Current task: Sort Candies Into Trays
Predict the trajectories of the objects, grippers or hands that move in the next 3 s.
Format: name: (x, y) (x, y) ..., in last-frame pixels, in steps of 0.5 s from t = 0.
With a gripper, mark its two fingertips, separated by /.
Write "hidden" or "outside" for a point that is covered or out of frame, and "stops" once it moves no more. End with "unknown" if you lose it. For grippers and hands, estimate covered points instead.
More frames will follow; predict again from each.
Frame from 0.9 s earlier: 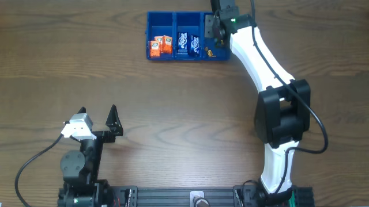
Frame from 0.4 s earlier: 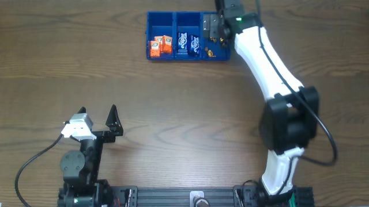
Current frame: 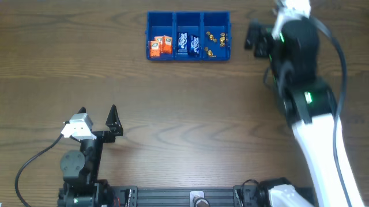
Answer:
robot's right gripper: (253, 21)/(291, 24) (257, 91)/(289, 93) (256, 105)/(286, 106) stops

